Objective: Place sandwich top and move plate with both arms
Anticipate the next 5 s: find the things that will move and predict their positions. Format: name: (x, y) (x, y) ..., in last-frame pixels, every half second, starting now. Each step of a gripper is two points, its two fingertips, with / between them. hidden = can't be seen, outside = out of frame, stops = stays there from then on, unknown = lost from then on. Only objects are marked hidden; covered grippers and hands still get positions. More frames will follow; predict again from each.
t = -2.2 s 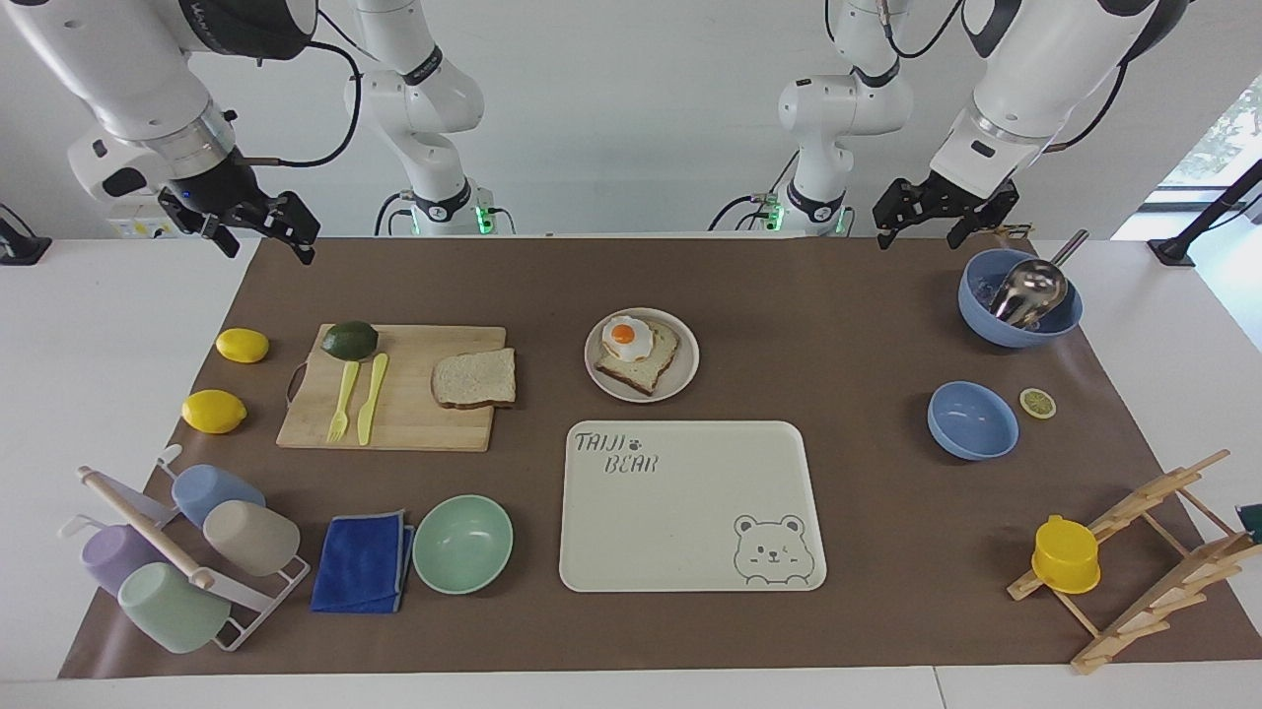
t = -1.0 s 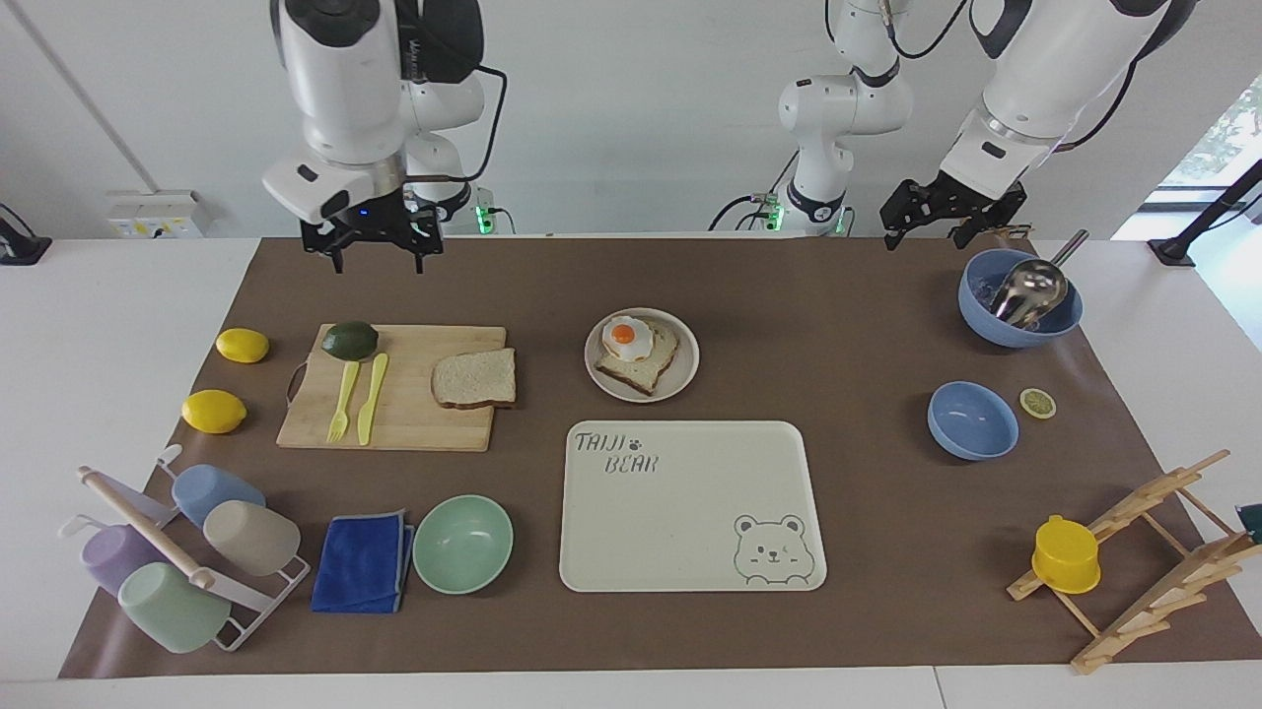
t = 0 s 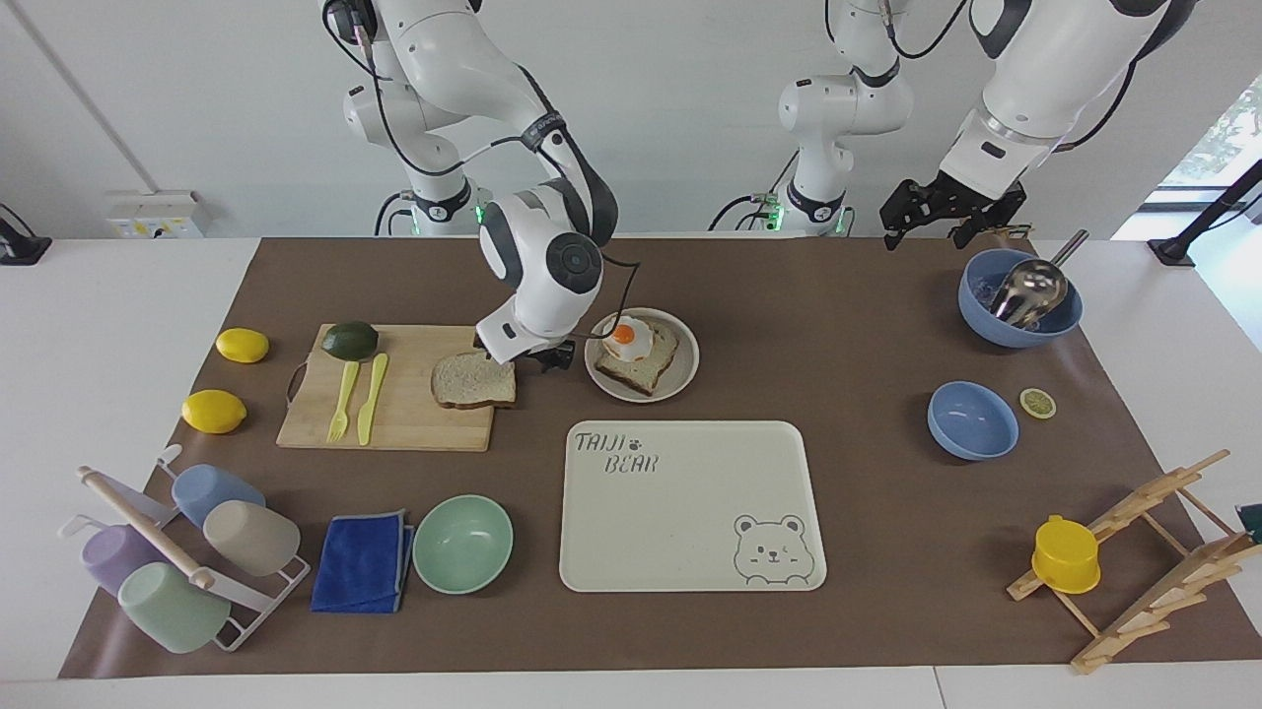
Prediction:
plain bread slice: (473, 378) (473, 378) (473, 378) (475, 376) (531, 362) (601, 350) (624, 349) (632, 352) stops
robot's left gripper: (894, 244)/(958, 242) (894, 244)/(958, 242) (894, 244)/(958, 242) (894, 244)/(958, 242) (894, 244)/(958, 242) (897, 245)/(961, 242) (916, 247)/(979, 242) (917, 251)/(980, 246) (908, 262)/(969, 257) (829, 297)/(887, 296) (721, 329)/(773, 328)
robot's right gripper: (490, 356)/(541, 368) (491, 357)/(534, 367) (476, 354)/(516, 363) (497, 355)/(505, 357) (539, 330)/(547, 332) (620, 311)/(626, 311) (640, 315)/(647, 315) (639, 315)/(672, 315) (519, 319)/(580, 324) (354, 284)/(421, 294) (262, 272)/(331, 278)

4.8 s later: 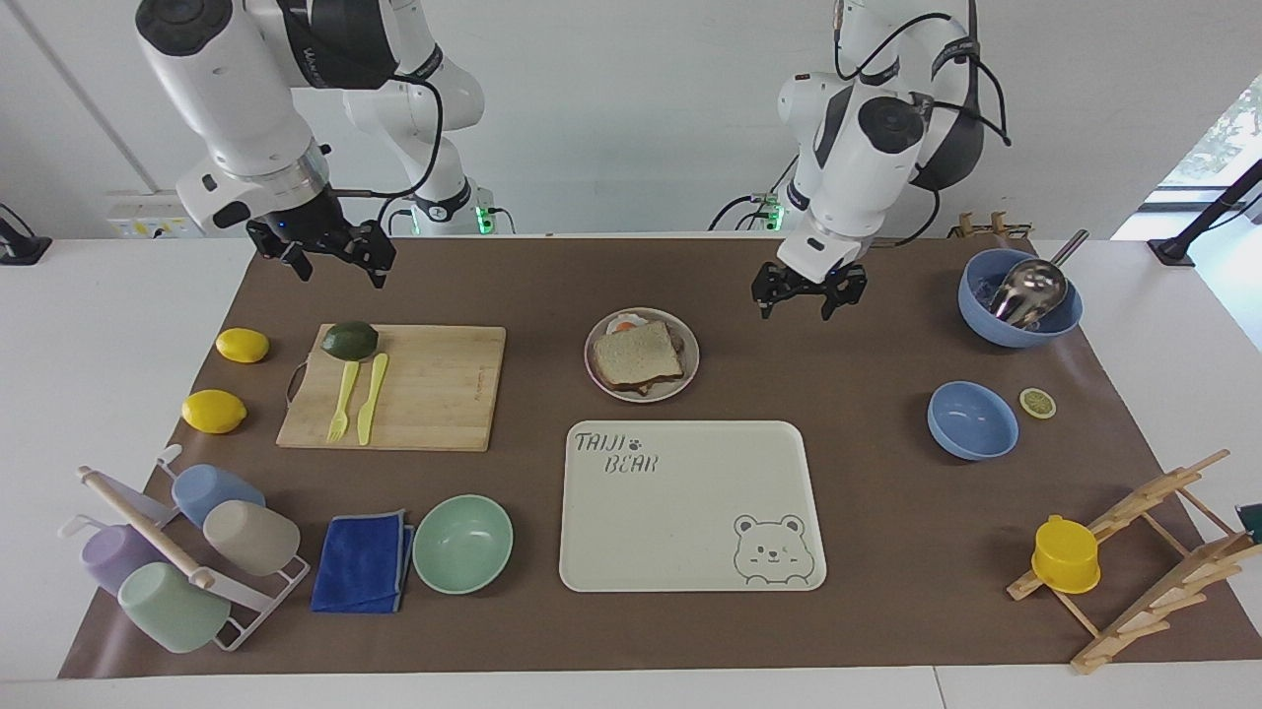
plain bread slice: (637, 354) (637, 354) (637, 354) (637, 354) (637, 354) (636, 356) (638, 360) (653, 375) (658, 388) (680, 441) (679, 494)
round beige plate: (641, 354) (641, 354) (641, 354) (641, 354) (641, 354) (639, 356) (643, 358) (659, 369) (662, 380) (682, 431) (679, 488)
bread slice with fried egg: (637, 353) (637, 353) (637, 353) (637, 353) (637, 353) (636, 354) (638, 358) (653, 371) (656, 382) (676, 433) (675, 486)
robot's left gripper: (769, 315)/(825, 315) (697, 340)/(748, 339) (686, 343)/(727, 341) (680, 348)/(711, 346) (679, 350)/(699, 349) (687, 350)/(690, 350) (691, 352)/(693, 352) (708, 353)/(711, 353) (717, 361)/(720, 361) (743, 410)/(745, 409) (736, 464)/(739, 463)
robot's right gripper: (310, 276)/(378, 283) (227, 271)/(297, 275) (241, 263)/(312, 266) stops

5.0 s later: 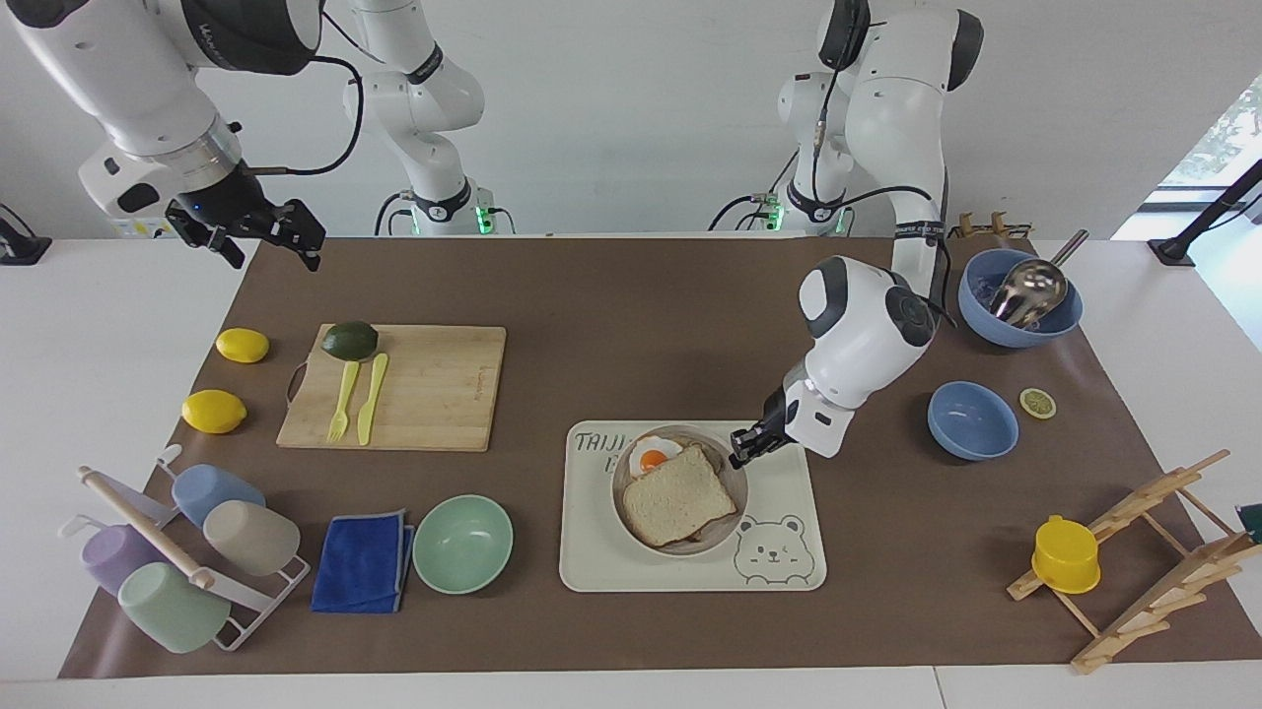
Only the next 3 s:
robot's left gripper: (736, 465)/(738, 464) (740, 476)/(742, 475) (738, 475)/(764, 470) (820, 418)/(870, 409) (881, 325)/(939, 317) (883, 250)/(945, 245) (886, 258)/(947, 253)

